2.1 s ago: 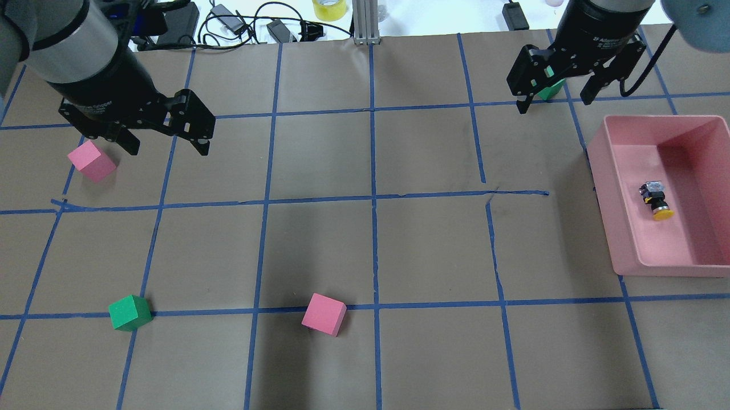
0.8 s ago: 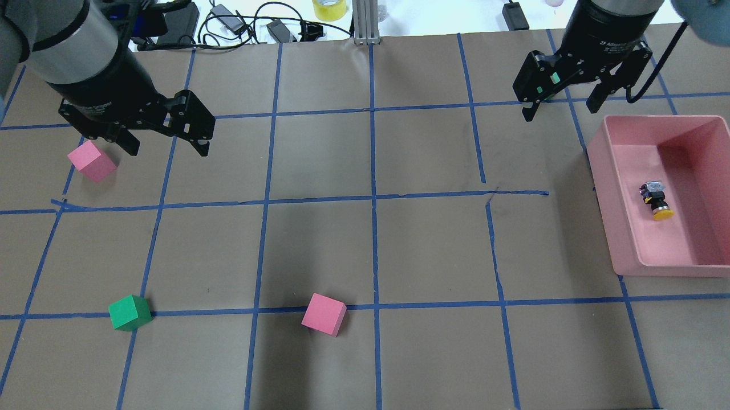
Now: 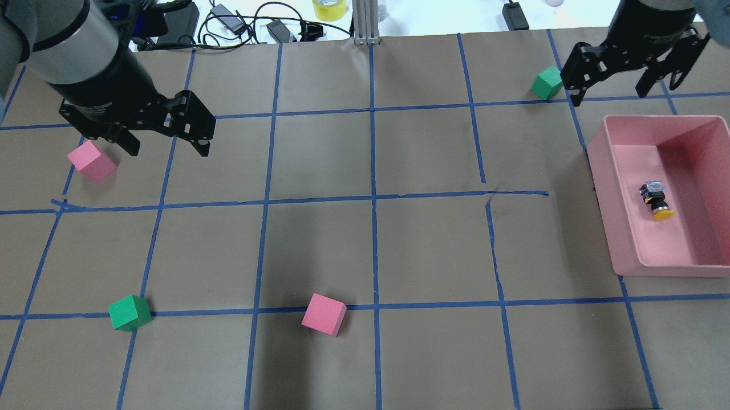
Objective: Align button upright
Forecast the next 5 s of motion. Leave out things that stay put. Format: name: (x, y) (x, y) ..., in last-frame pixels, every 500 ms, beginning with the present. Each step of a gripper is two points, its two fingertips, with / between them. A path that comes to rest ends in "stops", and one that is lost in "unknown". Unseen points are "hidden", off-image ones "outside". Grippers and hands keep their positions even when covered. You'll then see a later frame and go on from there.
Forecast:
yellow-capped black push button: (656, 200) (656, 200) (656, 200) (656, 200) (656, 200) (655, 201) (650, 202) (668, 185) (681, 161) (618, 127) (511, 125)
robot's right gripper: (576, 101)/(637, 92) (624, 117)/(680, 109) (645, 146)/(694, 141) (634, 166)/(681, 164) (632, 177)/(676, 176) (633, 187)/(675, 187) (639, 193)/(658, 193) (654, 175)/(674, 175) (665, 140)/(687, 139) (602, 114)/(624, 111) (497, 115)/(517, 114)

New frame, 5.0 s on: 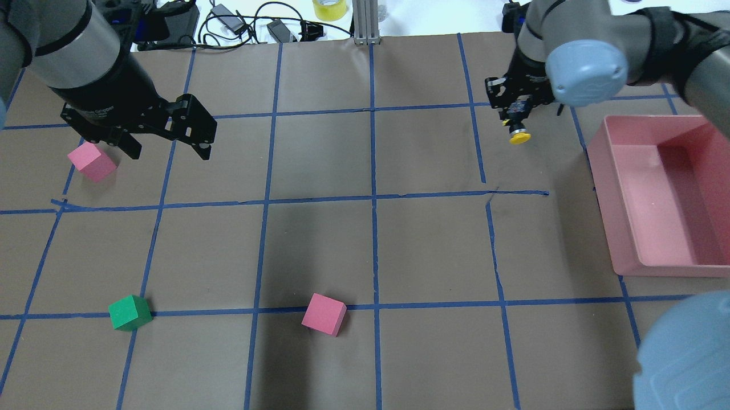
yellow-capped black push button: (517, 124) (437, 129) (393, 136) (369, 146) (364, 153) stops
robot's right gripper: (504, 115)/(524, 113) (425, 120)/(443, 120) (379, 127)/(396, 128) (361, 139)/(377, 141) (356, 144)/(372, 147) (346, 139)/(381, 146) (364, 121)/(406, 124) (450, 89)/(503, 94) (497, 98)/(558, 96) (510, 113)/(574, 110) (510, 123)/(573, 119)

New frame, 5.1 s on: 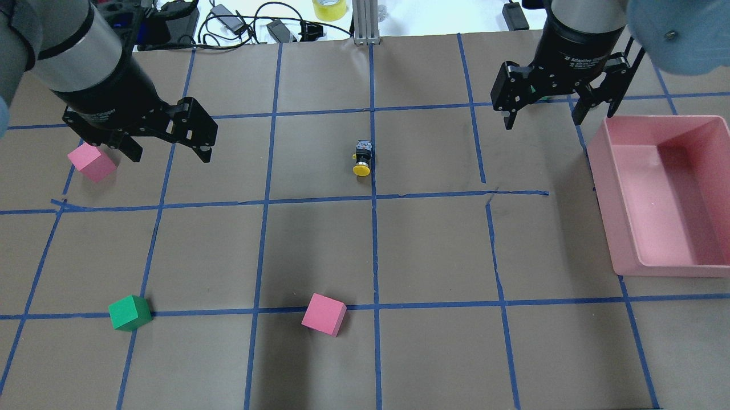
robot's left gripper: (142, 156)/(206, 156) (153, 157)/(215, 155) (200, 155)/(255, 151) (256, 153)/(303, 147) (293, 147)/(333, 142) (328, 143)/(364, 139) (338, 157)/(372, 154) (347, 168)/(379, 166) (351, 168)/(377, 166) (357, 151)/(374, 149) (354, 131)/(372, 130)
robot's right gripper: (510, 124)/(573, 120) (510, 127)/(573, 123) (510, 129)/(573, 125) (510, 131)/(572, 127) (510, 132)/(573, 127) (510, 133)/(572, 129) (509, 138)/(571, 134) stops

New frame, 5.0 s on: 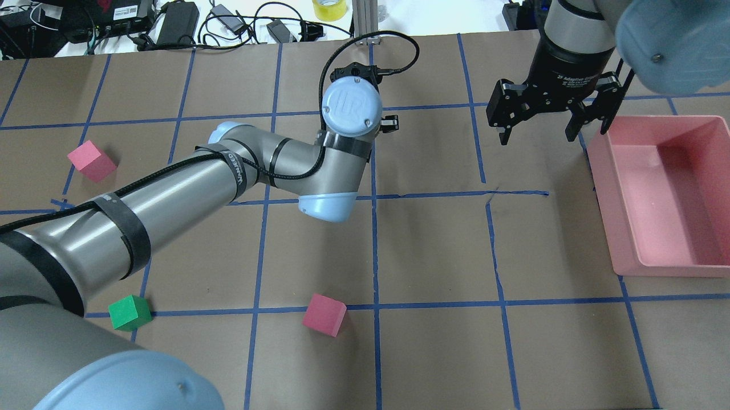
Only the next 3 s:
yellow-capped black push button: hidden (368, 154) (375, 177) stops
robot's left gripper: (354, 130)/(372, 129) (362, 173)/(380, 167) (371, 187)/(384, 174) (371, 189)/(383, 176) (372, 192)/(385, 178) (353, 184)/(378, 159) (284, 157)/(328, 134)

